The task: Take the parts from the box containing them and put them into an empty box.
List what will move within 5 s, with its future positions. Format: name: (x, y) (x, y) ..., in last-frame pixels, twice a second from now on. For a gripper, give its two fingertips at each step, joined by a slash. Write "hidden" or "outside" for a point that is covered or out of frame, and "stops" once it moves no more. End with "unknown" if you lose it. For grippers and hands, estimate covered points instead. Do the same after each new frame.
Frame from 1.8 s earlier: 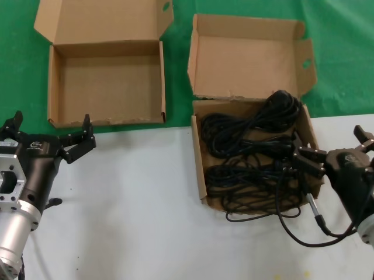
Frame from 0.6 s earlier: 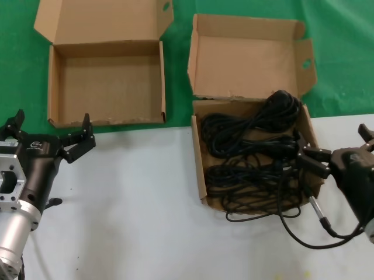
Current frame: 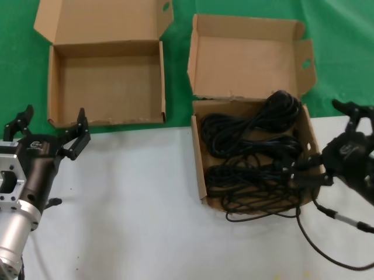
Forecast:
robot's left gripper: (31, 107)/(81, 110) (43, 105)/(72, 106) (53, 103)/(63, 104) (56, 103)/(60, 104) stops
robot's right gripper: (279, 151)/(331, 105) (278, 167)/(286, 104) (268, 153)/(256, 99) (258, 146)/(244, 107) (252, 141)/(244, 119) (246, 134)/(243, 126) (252, 131)/(251, 127) (257, 138)/(253, 130) (257, 139)/(248, 120) (254, 135)/(247, 122) (249, 130)/(246, 123)

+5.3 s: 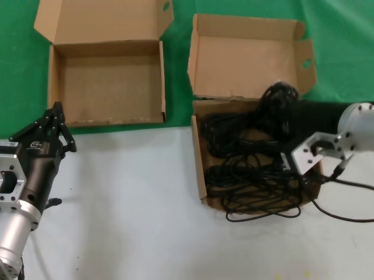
bundled black power cable: (252, 116) (222, 68) (146, 45) (119, 66) (111, 78) stops
robot's left gripper: (56, 103)/(60, 104) (56, 103)/(60, 104) (56, 103)/(60, 104) (56, 103)/(60, 104) (56, 103)/(60, 104) (56, 103)/(60, 104) (56, 103)/(60, 104) (53, 104)/(62, 104) (46, 106)/(67, 106) (30, 110)/(77, 112) (20, 115)/(82, 117)
robot's right gripper: (250, 122)/(247, 115) (224, 72)/(221, 64) (151, 54)/(148, 45) (125, 67)/(121, 57) (144, 60)/(141, 32) (185, 70)/(203, 18) (217, 69)/(265, 14) (222, 72)/(278, 19) (236, 81)/(294, 38) (251, 92)/(310, 60) (267, 107)/(327, 85)

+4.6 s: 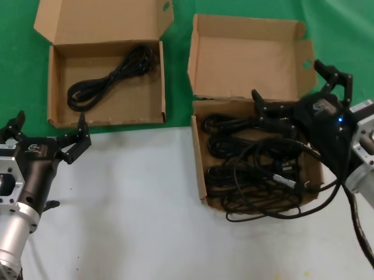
robot's left gripper: (28, 111)/(78, 113) (19, 115)/(83, 117) (17, 117)/(82, 119) stops
robot's right gripper: (254, 95)/(314, 65) (270, 110)/(330, 90) (286, 128)/(346, 116) (291, 133)/(351, 124) stops

